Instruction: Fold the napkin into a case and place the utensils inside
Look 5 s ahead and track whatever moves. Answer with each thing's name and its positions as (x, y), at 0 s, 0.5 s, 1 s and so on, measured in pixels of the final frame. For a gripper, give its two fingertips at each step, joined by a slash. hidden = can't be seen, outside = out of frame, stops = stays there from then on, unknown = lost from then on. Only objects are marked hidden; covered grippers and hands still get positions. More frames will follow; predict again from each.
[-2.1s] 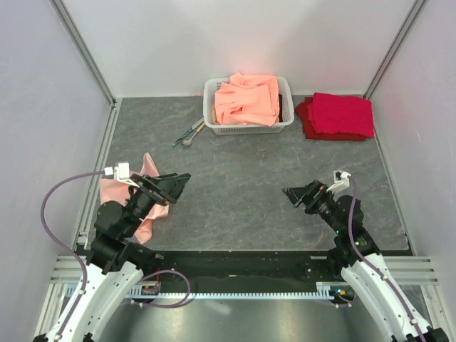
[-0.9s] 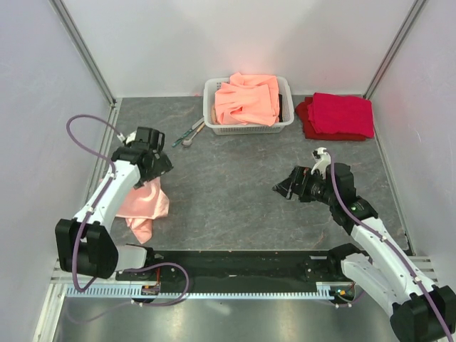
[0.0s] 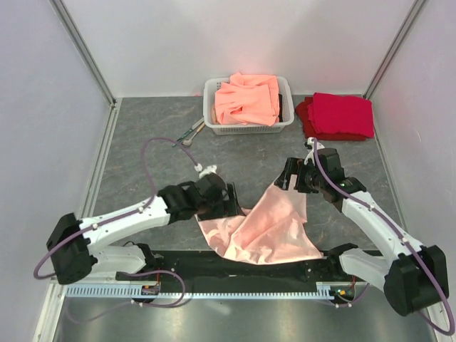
pale pink satin napkin: (262, 231) (262, 231) (262, 232) (253, 211) (239, 173) (227, 185) (232, 206) (232, 207) (232, 206) (232, 206) (230, 203)
robot's left gripper: (218, 215)/(240, 211) (241, 196)/(259, 197) (230, 218)/(248, 222) (231, 206)/(231, 206) (199, 144)/(199, 144) (165, 191)/(179, 185) (198, 171)/(211, 168) (210, 161)/(224, 159) (210, 164)/(220, 161) (210, 164)/(210, 164) (196, 174)/(196, 174)
robot's right gripper: (276, 183)/(295, 185) (296, 187)/(315, 194) (293, 184)/(312, 189) (299, 178)/(299, 178) (298, 108)/(298, 108) (281, 221)/(285, 222) (269, 176)/(287, 178) (277, 189)/(296, 190) (279, 190)/(299, 192) (280, 193)/(294, 195) (261, 187)/(263, 187)

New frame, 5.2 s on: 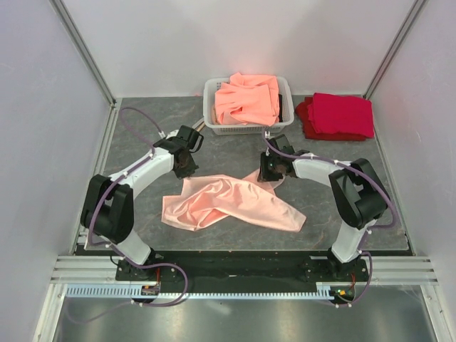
pale pink satin napkin: (229, 202) (229, 195) (229, 194) (229, 194) (224, 182) (227, 184) (233, 191) (238, 198) stops
robot's left gripper: (189, 175)/(189, 175) (188, 177)/(188, 177) (191, 178)/(191, 178) (191, 177)/(191, 177) (186, 160)/(186, 160) (130, 133)/(130, 133) (152, 104)/(152, 104) (189, 130)/(189, 130) (194, 134)/(194, 134) (189, 133)/(189, 133) (184, 134)/(188, 132)
robot's right gripper: (260, 179)/(263, 179) (282, 179)/(301, 182) (296, 198)/(311, 205) (296, 196)/(298, 197) (299, 162)/(299, 162) (372, 138)/(372, 138) (343, 111)/(343, 111) (312, 133)/(312, 133) (303, 143)/(303, 143) (301, 137)/(301, 137) (297, 134)/(297, 134)

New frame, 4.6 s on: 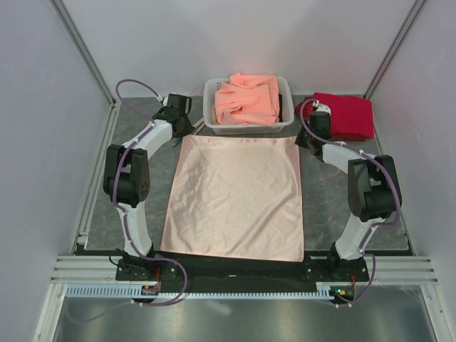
pale pink satin napkin: (237, 199) (236, 196) (236, 194) (237, 191) (239, 186) (239, 187) (239, 187) (239, 186) (239, 182) stops
robot's left gripper: (189, 133)/(189, 133) (179, 135)/(188, 130) (191, 171)/(198, 168) (196, 192)/(203, 189) (193, 184)/(202, 179) (174, 207)/(183, 199) (180, 213)/(187, 206) (203, 198)/(206, 195) (209, 190)/(212, 188) (206, 180)/(211, 174) (177, 215)/(183, 209)
robot's right gripper: (299, 138)/(299, 138) (297, 131)/(305, 134) (278, 177)/(291, 179) (279, 179)/(289, 181) (283, 173)/(304, 176) (305, 216)/(317, 223) (308, 221)/(314, 224) (293, 194)/(301, 196) (281, 179)/(291, 179) (281, 159)/(304, 161) (310, 214)/(317, 219)

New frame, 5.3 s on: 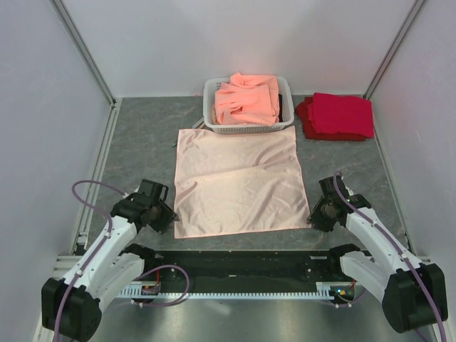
pale pink satin napkin: (241, 182) (241, 182) (241, 183) (246, 176) (247, 174) (244, 176) (244, 176) (245, 176) (253, 170) (263, 164) (254, 186)
robot's left gripper: (172, 226)/(178, 219) (171, 231)/(176, 224) (170, 232)/(177, 224) (184, 222)/(189, 217) (187, 203)/(193, 199) (180, 224)/(186, 218) (180, 225)/(186, 219) (185, 221)/(186, 221) (188, 172)/(188, 172) (115, 145)/(115, 145) (169, 114)/(169, 114)
robot's right gripper: (308, 222)/(313, 226) (306, 224)/(311, 227) (308, 224)/(308, 224) (309, 213)/(309, 213) (313, 210)/(313, 210) (311, 209)/(311, 209) (311, 209)/(311, 209) (310, 209)/(310, 209) (321, 163)/(321, 163) (392, 156)/(392, 156) (345, 133)/(345, 133)

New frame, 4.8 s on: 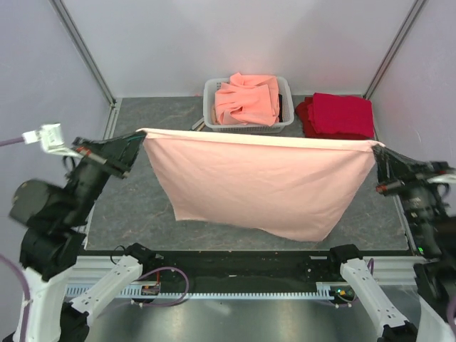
pale pink satin napkin: (259, 182) (247, 192) (242, 184) (242, 195) (241, 201) (241, 199) (243, 192) (243, 188) (243, 189) stops
robot's left gripper: (145, 128)/(145, 128) (178, 126)/(178, 126) (182, 132)/(182, 132) (181, 156)/(181, 156) (172, 199)/(172, 199) (177, 204)/(177, 204) (184, 200)/(184, 200) (178, 185)/(178, 185) (177, 208)/(177, 208) (179, 213)/(179, 213) (179, 213)/(179, 213)
robot's right gripper: (378, 142)/(378, 142) (321, 135)/(321, 135) (305, 134)/(305, 134) (306, 156)/(306, 156) (305, 199)/(305, 199) (303, 211)/(303, 211) (303, 196)/(303, 196) (307, 187)/(307, 187) (309, 201)/(309, 201) (308, 210)/(308, 210) (310, 211)/(310, 211)

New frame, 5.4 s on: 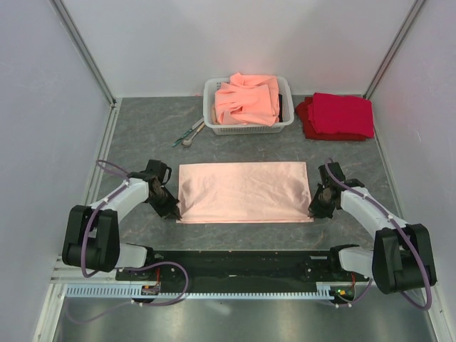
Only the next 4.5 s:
robot's left gripper: (179, 217)/(179, 217) (180, 219)/(180, 219) (180, 219)/(180, 219) (180, 219)/(180, 219) (176, 219)/(180, 214) (183, 208)/(184, 207) (192, 196)/(192, 196) (199, 166)/(199, 166) (192, 169)/(192, 169) (188, 166)/(188, 166)
robot's right gripper: (310, 215)/(310, 215) (310, 216)/(310, 216) (312, 212)/(312, 212) (311, 220)/(311, 220) (310, 216)/(314, 219) (307, 201)/(322, 209) (303, 194)/(312, 198) (298, 163)/(303, 165) (301, 164)/(306, 166) (302, 155)/(312, 158)

